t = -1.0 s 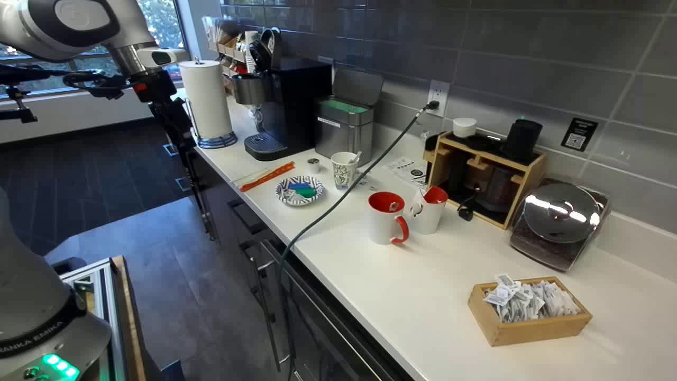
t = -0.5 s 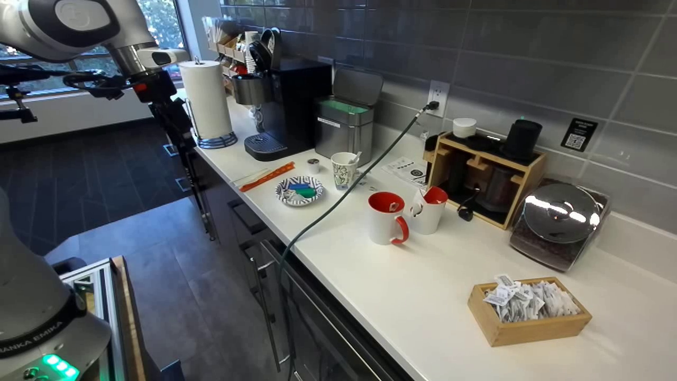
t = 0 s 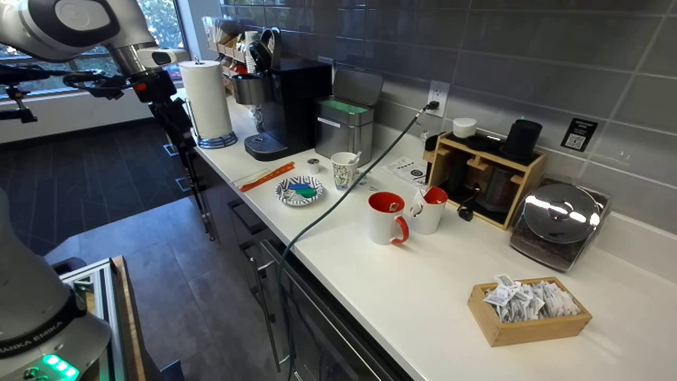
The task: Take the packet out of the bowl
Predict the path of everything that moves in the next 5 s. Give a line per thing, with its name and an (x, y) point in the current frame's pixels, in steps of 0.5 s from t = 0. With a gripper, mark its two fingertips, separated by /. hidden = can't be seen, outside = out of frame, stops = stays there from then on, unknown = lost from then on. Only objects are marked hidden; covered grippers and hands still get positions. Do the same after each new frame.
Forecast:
small white packet: (291, 196) (291, 196) (291, 196) (291, 196) (291, 196) (291, 196) (291, 196) (292, 197) (288, 189) (278, 174) (267, 158)
gripper: (194, 148)/(180, 145) (195, 147)/(182, 144) (227, 149)/(211, 146) (250, 155)/(232, 151) (266, 167)/(246, 162) (291, 179)/(272, 172) (307, 192)/(287, 185) (303, 196)/(294, 192) (298, 194)/(297, 194) (300, 177)/(299, 177) (279, 149)/(279, 149)

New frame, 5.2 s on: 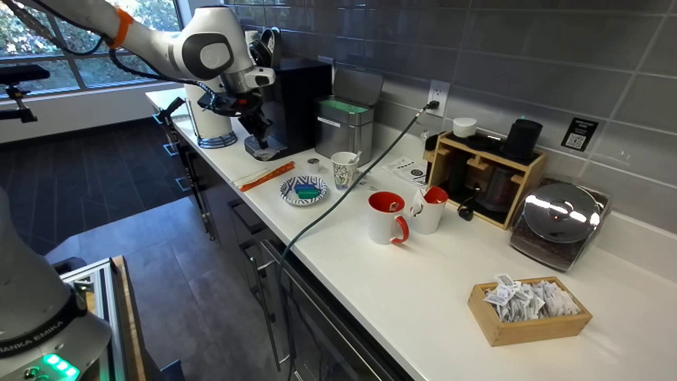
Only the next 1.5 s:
small white packet: (263, 152) (270, 159) (287, 170) (287, 168)
gripper: (265, 148)/(265, 148) (268, 154)/(268, 154) (287, 161)/(284, 159) (280, 159)/(269, 151)

